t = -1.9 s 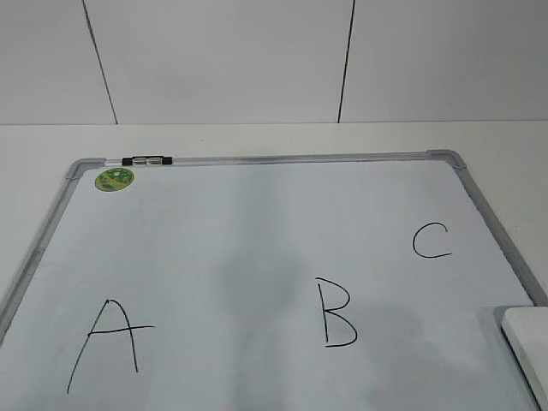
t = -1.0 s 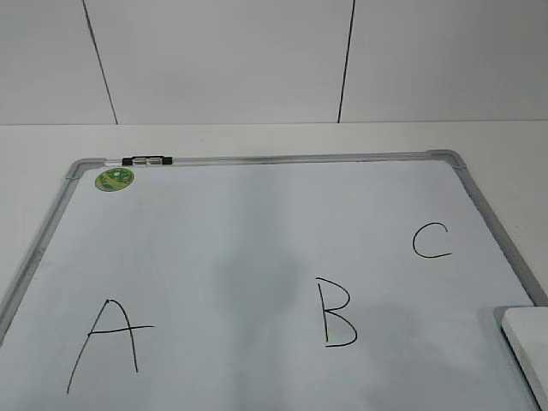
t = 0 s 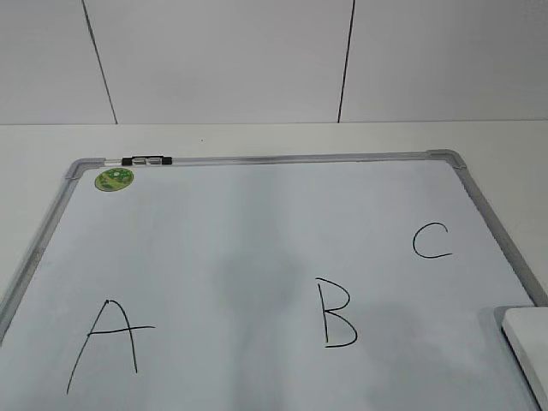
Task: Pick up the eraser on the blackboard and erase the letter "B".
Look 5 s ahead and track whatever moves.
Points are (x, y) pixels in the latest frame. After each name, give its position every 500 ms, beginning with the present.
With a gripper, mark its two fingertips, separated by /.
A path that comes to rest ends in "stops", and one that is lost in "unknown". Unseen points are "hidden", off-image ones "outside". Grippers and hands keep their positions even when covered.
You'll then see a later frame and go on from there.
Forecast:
robot's left gripper: outside outside outside outside (36, 222)/(57, 222) (58, 235)/(77, 236) (64, 239)/(80, 239) (66, 241)/(82, 242) (73, 242)/(78, 242) stops

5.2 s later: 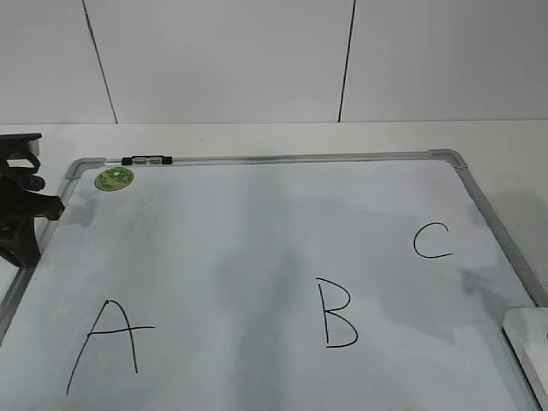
white board eraser: (546, 360) (546, 360) (546, 360) (546, 360) (546, 360) (546, 360) (546, 360) (546, 329) (504, 298) (415, 285) (396, 289)
robot's right gripper: outside outside outside (538, 367)/outside (532, 383)/outside (534, 392)/outside (535, 394)/outside (538, 364)/outside (497, 302)/outside (388, 296)/(435, 285) (364, 298)/(409, 287)

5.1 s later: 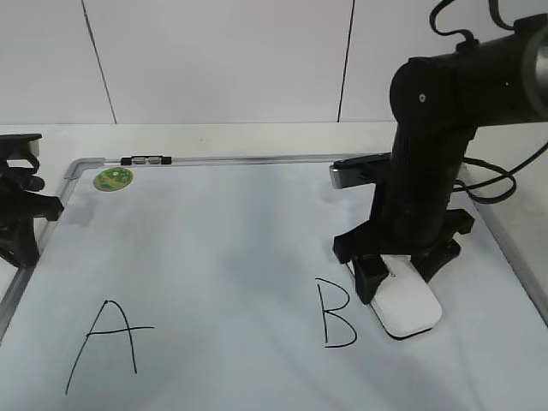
white board eraser: (393, 289) (320, 328) (312, 335) (340, 311) (335, 304) (297, 316) (335, 272) (441, 202) (488, 203) (501, 218) (496, 222)
robot's right gripper: (363, 301)/(407, 289) (291, 347)/(335, 323) (285, 355)/(329, 330) (339, 301)/(383, 290) (325, 314)/(367, 294) (257, 337)/(300, 311) (298, 288)/(340, 270) (417, 200)/(465, 195) (464, 205)/(515, 204) (469, 227)/(519, 226) (466, 228)/(513, 227)

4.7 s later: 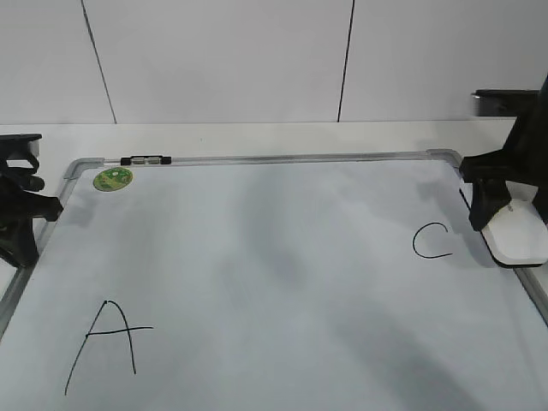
white board eraser: (506, 221) (492, 226) (490, 242) (494, 243) (492, 243) (493, 245) (491, 249) stops
robot's left gripper: (71, 245)/(74, 245) (71, 245)/(74, 245) (71, 245)/(74, 245) (71, 245)/(74, 245) (71, 245)/(74, 245) (71, 245)/(74, 245) (71, 245)/(74, 245) (70, 246)/(73, 246) (51, 245)/(77, 247) (2, 193)/(33, 196) outside
robot's right gripper: (476, 226)/(526, 225) (466, 233)/(512, 232) (465, 246)/(511, 244) (469, 250)/(516, 248) (467, 249)/(513, 248) (465, 251)/(517, 249) (461, 213)/(515, 212) (466, 136)/(518, 138) (490, 92)/(546, 95) outside outside

